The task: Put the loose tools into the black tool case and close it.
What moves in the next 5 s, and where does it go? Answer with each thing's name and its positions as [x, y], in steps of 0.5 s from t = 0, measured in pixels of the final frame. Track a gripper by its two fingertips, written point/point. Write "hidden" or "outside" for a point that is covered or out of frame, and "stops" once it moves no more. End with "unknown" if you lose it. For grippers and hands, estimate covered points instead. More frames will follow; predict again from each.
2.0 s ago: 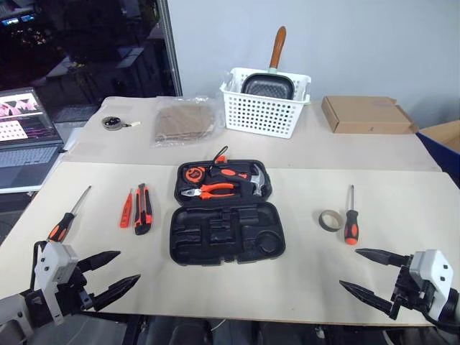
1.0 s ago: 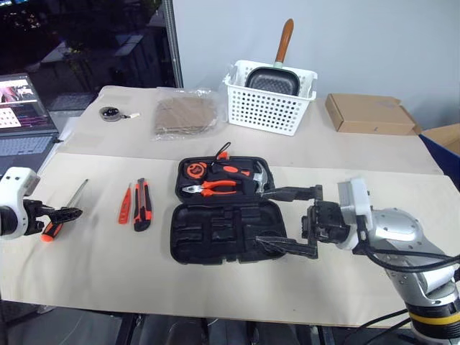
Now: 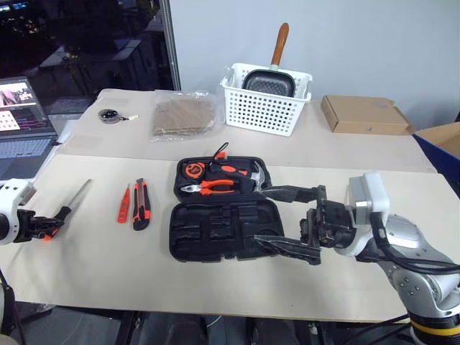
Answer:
black and orange screwdriver: [63, 213] [177, 190] [215, 210] stops
left gripper: [59, 222]/[64, 224] [161, 191]/[166, 203] [199, 208]/[200, 213] [192, 210]/[193, 216] [196, 201]/[198, 210] [207, 188]/[208, 197] [213, 205]/[214, 208] [215, 204]/[219, 216] [215, 200]/[225, 227] [210, 198]/[221, 232] [226, 194]/[234, 236]
right gripper: [259, 191]/[254, 236] [291, 203]/[278, 239] [325, 208]/[311, 243] [327, 209]/[312, 244] [328, 205]/[312, 240] [328, 203]/[310, 236] [330, 202]/[310, 232] [349, 201]/[324, 224] [373, 207]/[343, 219] [371, 216]/[347, 223] [361, 224]/[351, 225]

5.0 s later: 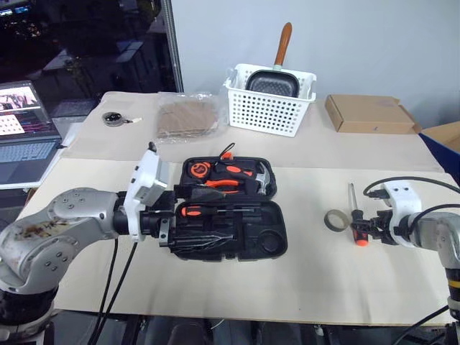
black and orange screwdriver: [358, 218] [364, 216] [257, 200] [241, 216] [240, 216] stops
left gripper: [226, 194]/[234, 236] [226, 185]/[239, 222] [162, 207]/[175, 241] [151, 217]/[168, 254] [152, 217]/[169, 254] [152, 217]/[169, 255] [151, 217]/[168, 254] [145, 214]/[162, 250] [123, 203]/[152, 226] [112, 201]/[139, 209] [122, 207]/[139, 209]
right gripper: [361, 224]/[351, 225] [367, 226]/[359, 228] [277, 198]/[276, 210] [260, 211]/[259, 219] [259, 212]/[258, 220] [254, 210]/[255, 220] [231, 206]/[228, 209] [233, 210]/[232, 214] [228, 194]/[225, 200] [241, 189]/[236, 214] [254, 190]/[248, 224]

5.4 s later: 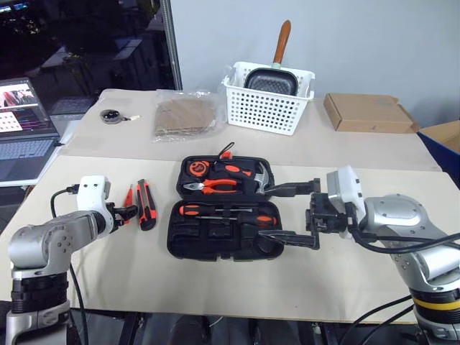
orange voltage tester pen: [127, 206] [121, 201] [204, 207] [208, 226] stops
left gripper: [129, 211]/[138, 209] [121, 210]/[126, 208] [193, 209]/[196, 214] [200, 226]/[202, 232] [199, 221]/[202, 230] [203, 202]/[205, 216] [202, 211]/[204, 215] [201, 216]/[203, 220] [202, 218]/[204, 221] [208, 215]/[210, 218] [211, 219]/[214, 222]
right gripper: [264, 191]/[258, 232] [265, 193]/[259, 234] [282, 201]/[275, 241] [295, 211]/[288, 252] [295, 210]/[288, 251] [295, 208]/[288, 249] [293, 208]/[286, 249] stops

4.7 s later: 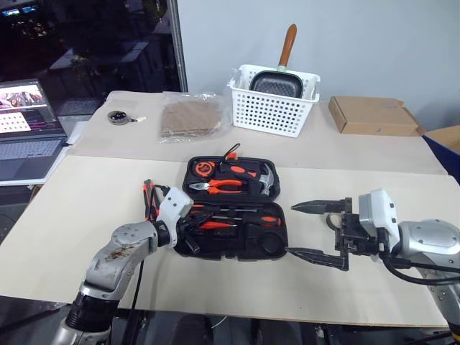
orange and black utility knife: [152, 205] [152, 205] [152, 205] [153, 204] [154, 204] [171, 213] [200, 229] [211, 239] [217, 242] [222, 243] [221, 245]
left gripper: [211, 214]/[213, 217] [212, 222]/[214, 226] [212, 219]/[214, 222] [170, 196]/[176, 208] [150, 205]/[166, 201] [165, 216]/[177, 219] [189, 229]/[196, 240] [197, 235]/[201, 250] [201, 236]/[205, 250] [213, 226]/[215, 243] [225, 220]/[225, 234]
right gripper: [291, 208]/[285, 249] [290, 208]/[284, 249] [290, 208]/[284, 249] [286, 206]/[280, 246] [283, 204]/[277, 243] [285, 205]/[279, 244] [288, 208]/[282, 247] [304, 215]/[297, 256] [313, 218]/[306, 260] [310, 218]/[304, 259] [309, 218]/[302, 259]

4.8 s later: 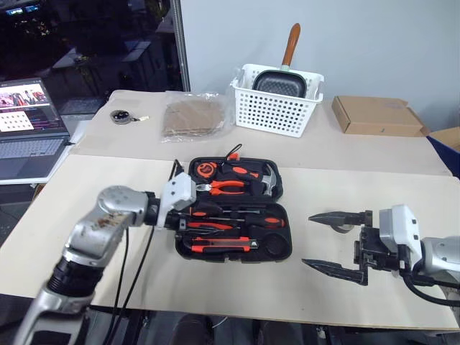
roll of black tape: [341, 221] [341, 221] [341, 221] [341, 221] [341, 221] [340, 221] [310, 213] [278, 239] [273, 247] stops
left gripper: [223, 210]/[223, 231] [227, 236]/[229, 239] [223, 240]/[225, 244] [213, 243]/[215, 247] [224, 201]/[231, 229] [227, 201]/[234, 243] [216, 208]/[224, 251] [190, 220]/[197, 265] [170, 198]/[183, 229] [158, 170]/[181, 178] [181, 175]/[192, 177]
right gripper: [308, 218]/[302, 260] [309, 217]/[302, 258] [311, 218]/[304, 258] [318, 206]/[305, 241] [346, 213]/[331, 234] [333, 219]/[327, 229] [307, 216]/[302, 221] [280, 241]/[277, 248] [263, 220]/[258, 235] [262, 177]/[253, 188] [277, 176]/[274, 181]

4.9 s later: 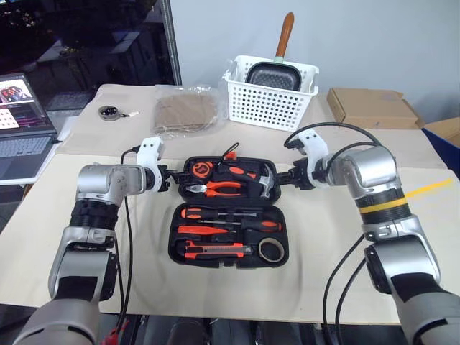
black and orange screwdriver: [216, 213] [216, 212] [217, 196] hidden hidden hidden hidden hidden hidden hidden hidden
black and orange screwdriver: [242, 224] [242, 223] [242, 206] [243, 210] hidden hidden hidden hidden hidden hidden hidden
orange voltage tester pen: [205, 231] [206, 228] [206, 209] [204, 210] hidden hidden hidden hidden hidden hidden hidden
orange and black utility knife: [215, 250] [216, 247] [214, 228] [211, 229] hidden hidden hidden hidden hidden hidden hidden
roll of black tape: [271, 251] [270, 247] [266, 230] [262, 236] hidden hidden hidden hidden hidden hidden hidden
black plastic tool case: [229, 213] [229, 211] [230, 188] [228, 202] [226, 220] [223, 212] [215, 188] [211, 177] stops
left gripper: [180, 175]/[192, 177] [186, 175]/[190, 177] [184, 155]/[187, 158] [171, 173]/[179, 186] [158, 202]/[166, 230] [162, 221]/[166, 256] [171, 214]/[179, 249] [176, 197]/[193, 224] [178, 192]/[200, 214] [181, 192]/[203, 214] [181, 192]/[204, 213]
right gripper: [277, 175]/[273, 180] [279, 177]/[276, 182] [283, 166]/[281, 170] [288, 189]/[285, 195] [295, 237]/[294, 242] [272, 241]/[272, 245] [253, 198]/[252, 202] [251, 185]/[238, 199] [245, 193]/[225, 209] [239, 193]/[225, 203] [236, 195]/[226, 201]

